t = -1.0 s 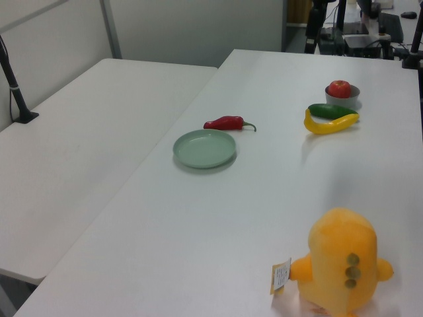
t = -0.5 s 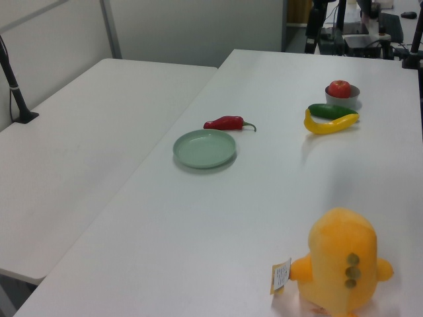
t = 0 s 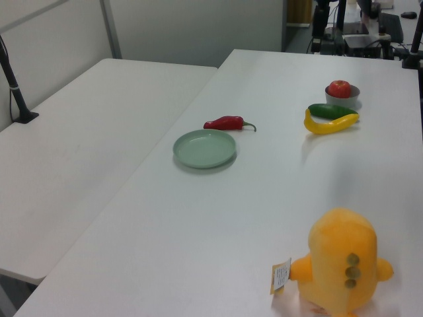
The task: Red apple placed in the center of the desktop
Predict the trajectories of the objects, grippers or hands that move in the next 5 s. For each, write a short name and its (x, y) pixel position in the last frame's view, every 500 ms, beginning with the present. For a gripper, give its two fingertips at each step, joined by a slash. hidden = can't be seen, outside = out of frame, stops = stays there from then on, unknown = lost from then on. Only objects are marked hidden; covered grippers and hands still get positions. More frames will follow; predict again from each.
red apple: (340, 91) (340, 91) (340, 91) (340, 91) (340, 91) (340, 92) (340, 92) (341, 80) (343, 57) (345, 43) (337, 56)
gripper: (319, 40)/(316, 52) (328, 35)/(336, 46) (333, 53)/(342, 65) (334, 67)/(343, 80) (334, 81)/(343, 94) (334, 85)/(343, 98) (335, 87)/(342, 97) (336, 79)/(343, 89) (339, 49)/(345, 59) (346, 35)/(349, 43) (335, 51)/(335, 59)

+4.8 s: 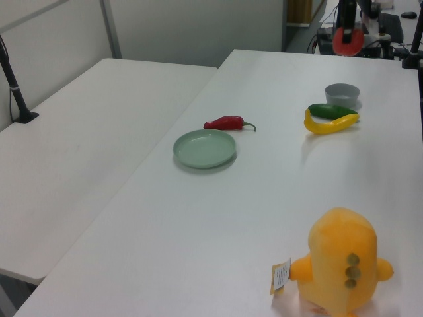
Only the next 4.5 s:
red apple: (348, 41) (317, 82) (291, 120) (281, 143) (279, 149) stops
gripper: (345, 38)/(346, 44) (313, 75)/(310, 84) (290, 114)/(287, 125) (280, 137)/(277, 149) (279, 142)/(276, 154) (278, 136)/(275, 152) (287, 96)/(282, 111) (325, 51)/(318, 63) (340, 43)/(332, 55) (328, 40)/(322, 51)

